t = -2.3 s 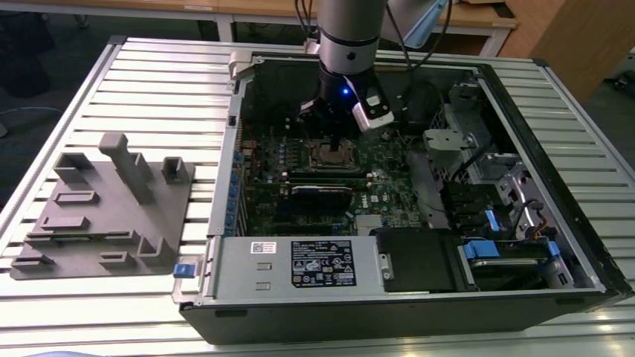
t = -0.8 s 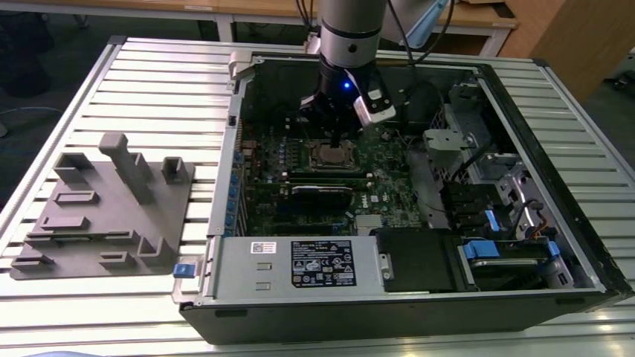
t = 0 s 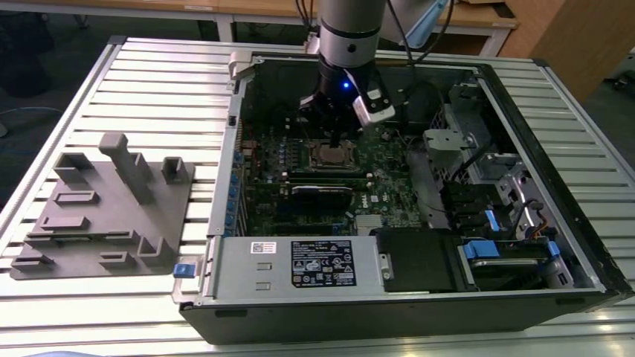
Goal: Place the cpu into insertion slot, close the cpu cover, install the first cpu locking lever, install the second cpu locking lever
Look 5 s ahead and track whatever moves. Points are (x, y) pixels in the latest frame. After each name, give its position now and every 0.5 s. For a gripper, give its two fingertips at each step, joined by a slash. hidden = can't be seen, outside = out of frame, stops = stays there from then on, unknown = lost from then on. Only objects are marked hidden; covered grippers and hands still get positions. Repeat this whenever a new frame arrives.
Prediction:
gripper: (334, 144)/(334, 144) (326, 144)/(326, 144) (320, 144)/(320, 144) (318, 144)/(317, 144) (318, 144)/(317, 144) (318, 144)/(317, 144) (318, 142)/(318, 142) (318, 140)/(318, 140) (318, 139)/(318, 139) (317, 139)/(316, 139) (310, 139)/(309, 139)

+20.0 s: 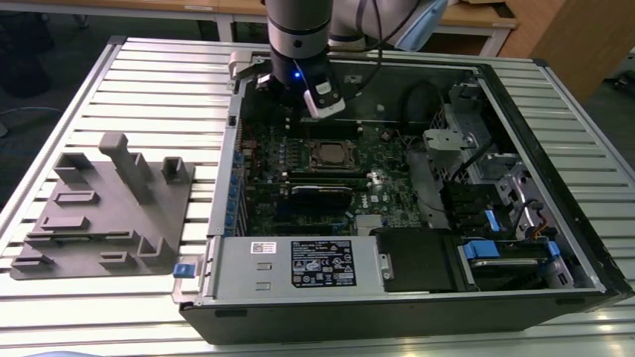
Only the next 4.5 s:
metal cpu locking lever: (306, 128) (310, 126) (317, 128) (326, 132) stops
gripper: (298, 116)/(298, 116) (305, 117)/(305, 117) (314, 118)/(313, 118) (317, 119)/(317, 119) (318, 123)/(317, 123) (319, 125)/(318, 125) (322, 124)/(322, 124) (325, 124)/(325, 124) stops

